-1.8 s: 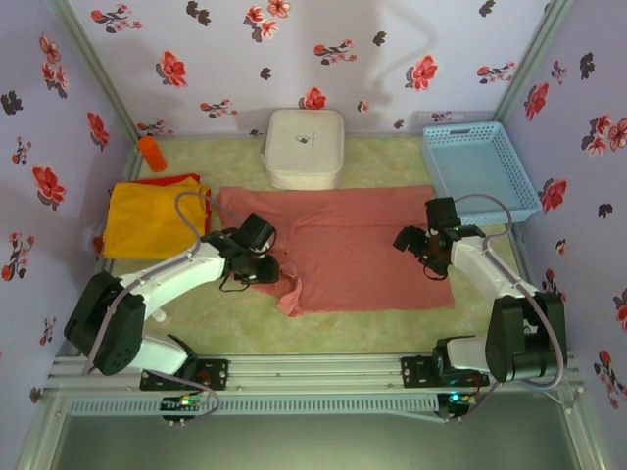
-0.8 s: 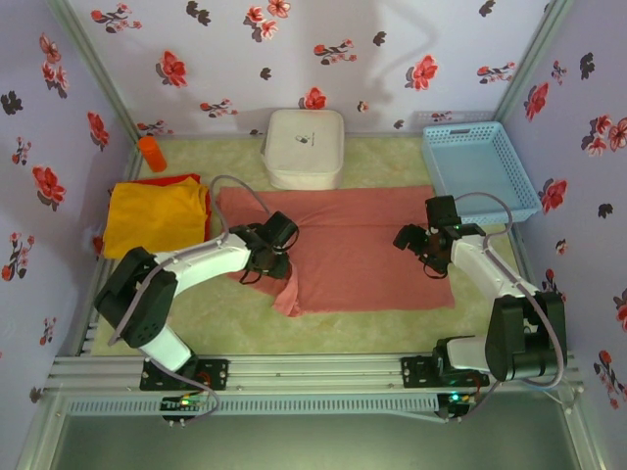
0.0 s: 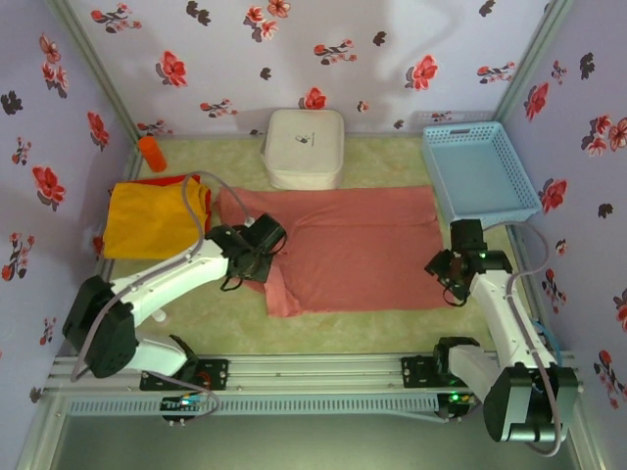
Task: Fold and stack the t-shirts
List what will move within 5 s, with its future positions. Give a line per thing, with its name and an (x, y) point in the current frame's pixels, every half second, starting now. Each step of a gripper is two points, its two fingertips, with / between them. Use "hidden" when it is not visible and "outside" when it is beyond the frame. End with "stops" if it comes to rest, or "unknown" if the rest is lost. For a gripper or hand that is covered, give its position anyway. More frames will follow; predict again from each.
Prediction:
salmon pink t-shirt: (338, 248) (335, 244) (333, 241) (330, 237) (328, 232) stops
robot's left gripper: (252, 267)/(252, 267) (233, 290)/(233, 290) (227, 297)/(227, 297) (221, 263)/(221, 263) (223, 238)/(223, 238) (223, 222)/(223, 222) (224, 211)/(224, 211) (227, 209)/(227, 209) (235, 192)/(235, 192) (223, 195)/(240, 202) (249, 237)/(267, 236)
robot's right gripper: (435, 270)/(452, 285) (438, 297)/(446, 306) (441, 295)/(441, 295) (445, 271)/(445, 271) (440, 245)/(440, 245) (437, 232)/(437, 233) (435, 227)/(435, 227) (430, 220)/(438, 227) (427, 219)/(435, 226) (425, 223)/(433, 231) (419, 230)/(429, 238)

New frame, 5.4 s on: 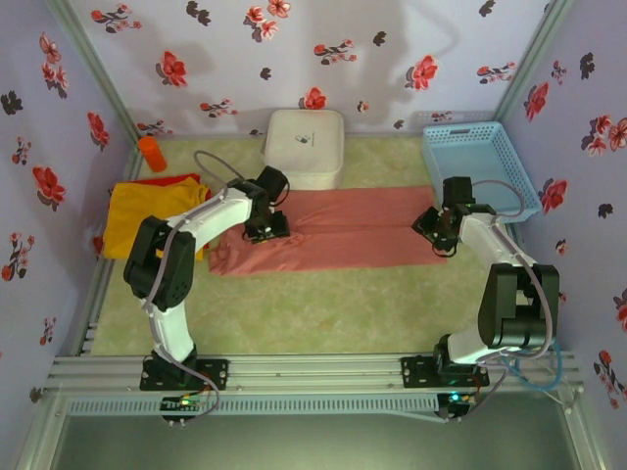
salmon pink t-shirt: (326, 229) (326, 229) (326, 229) (326, 229) (326, 229) (326, 229) (326, 229) (324, 234) (315, 253) (302, 278) (323, 288)
robot's left gripper: (266, 239)/(282, 236) (269, 239)/(284, 235) (268, 239)/(280, 236) (276, 232)/(276, 232) (283, 206)/(283, 206) (267, 209)/(285, 208) (245, 238)/(264, 237) (239, 244)/(258, 242) (247, 233)/(264, 232) (273, 234)/(286, 234) (338, 238)/(349, 240)
robot's right gripper: (417, 230)/(428, 238) (417, 230)/(428, 239) (417, 230)/(428, 239) (417, 230)/(428, 239) (417, 230)/(427, 239) (411, 226)/(423, 235) (396, 204)/(407, 210) (397, 219)/(408, 224) (375, 269)/(388, 270) (320, 320)/(333, 318) (331, 292)/(348, 292)

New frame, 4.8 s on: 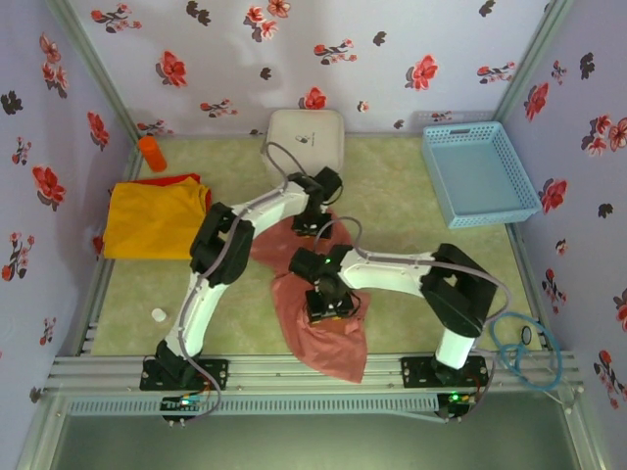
salmon pink t-shirt: (315, 288) (331, 289) (331, 287) (335, 282) (355, 278) (366, 272) (365, 264) (364, 257) (362, 257) (359, 256) (370, 250)
cream zippered case: (304, 149) (304, 149) (304, 149) (304, 149) (304, 149) (304, 149) (304, 149) (304, 149) (299, 150) (289, 150) (289, 150)
robot's left gripper: (310, 236)/(323, 237) (345, 239)/(358, 242) (276, 213)/(293, 215) (229, 250)/(247, 249) (233, 247)/(250, 246) (234, 245)/(251, 244) (234, 245)/(250, 244) (233, 246)/(250, 245) (233, 249)/(249, 248) stops
robot's right gripper: (318, 319)/(333, 317) (353, 269)/(373, 271) (340, 224)/(361, 226) (320, 225)/(338, 226) (371, 218)/(387, 224) (382, 201)/(397, 208) (383, 180)/(397, 187) (353, 172)/(369, 178) (345, 172)/(361, 177) (341, 173)/(357, 178) (373, 170)/(389, 177)

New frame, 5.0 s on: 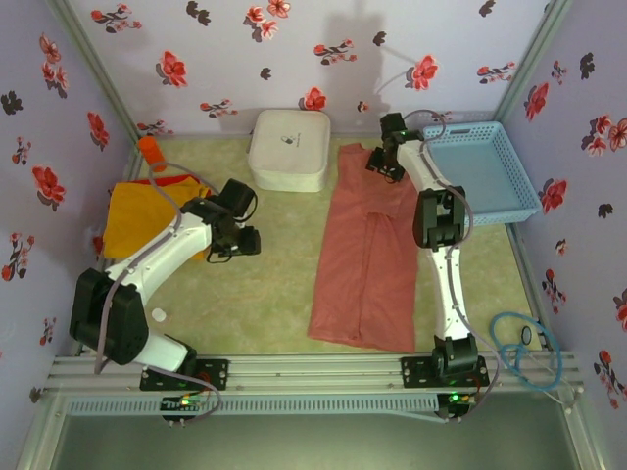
salmon pink t-shirt: (370, 250) (370, 250) (370, 250) (370, 250) (370, 250) (370, 250) (372, 250) (374, 246) (376, 230) (377, 215) (377, 213)
robot's left gripper: (237, 250)/(253, 248) (254, 263)/(276, 261) (286, 290)/(306, 290) (301, 315)/(317, 315) (304, 321)/(318, 320) (312, 325)/(324, 324) (314, 327)/(322, 326) (324, 329)/(324, 329) (334, 297)/(334, 297) (330, 253)/(330, 253) (333, 234)/(333, 234)
robot's right gripper: (373, 170)/(389, 177) (361, 178)/(390, 184) (391, 224)/(424, 237) (406, 290)/(425, 302) (399, 324)/(416, 334) (397, 330)/(414, 340) (399, 337)/(415, 346) (403, 337)/(403, 337) (403, 304)/(404, 305) (408, 278)/(408, 278) (412, 244)/(412, 244)

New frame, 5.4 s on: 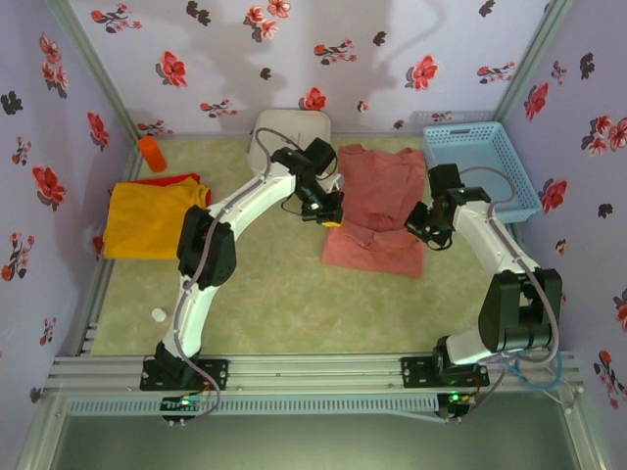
robot's left gripper: (338, 224)/(338, 224) (339, 220)/(339, 220) (333, 221)/(341, 219) (324, 220)/(335, 218) (323, 227)/(336, 222) (328, 229)/(341, 224) (323, 231)/(337, 227) (323, 238)/(337, 234) (318, 250)/(329, 247) (315, 258)/(328, 254) (318, 261)/(331, 257)
robot's right gripper: (414, 233)/(414, 233) (413, 233)/(414, 233) (405, 225)/(415, 234) (400, 216)/(420, 232) (397, 225)/(420, 246) (390, 223)/(411, 245) (386, 208)/(406, 231) (393, 195)/(409, 220) (405, 213)/(425, 233) (408, 267)/(423, 282) (410, 269)/(420, 278)

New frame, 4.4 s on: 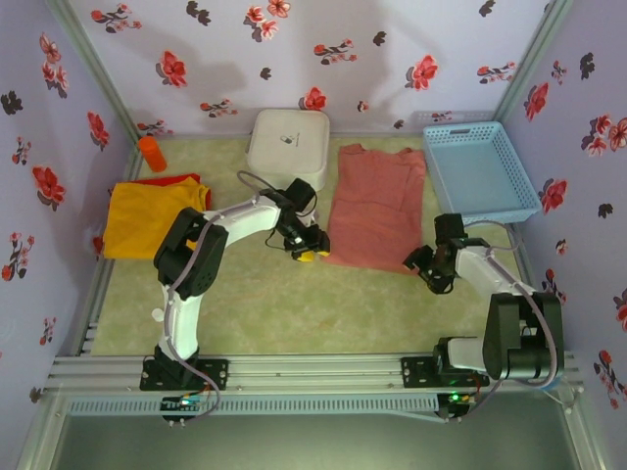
salmon pink t-shirt: (376, 211) (376, 211) (376, 211) (377, 211) (375, 216) (370, 228) (365, 241) (365, 241) (364, 248) (362, 258) (359, 243)
robot's left gripper: (314, 258)/(327, 254) (318, 261)/(331, 257) (322, 262)/(334, 259) (329, 260)/(329, 260) (322, 267)/(322, 267) (314, 293)/(314, 293) (312, 306)/(326, 303) (323, 302)/(324, 302) (319, 313)/(319, 313) (322, 309)/(323, 309) (323, 277)/(323, 277)
robot's right gripper: (409, 267)/(425, 282) (409, 268)/(420, 278) (413, 271)/(420, 278) (415, 270)/(416, 271) (414, 271)/(414, 271) (414, 286)/(414, 286) (414, 298)/(414, 298) (414, 299)/(414, 299) (412, 303)/(412, 303) (416, 300)/(417, 300) (416, 268)/(416, 268)

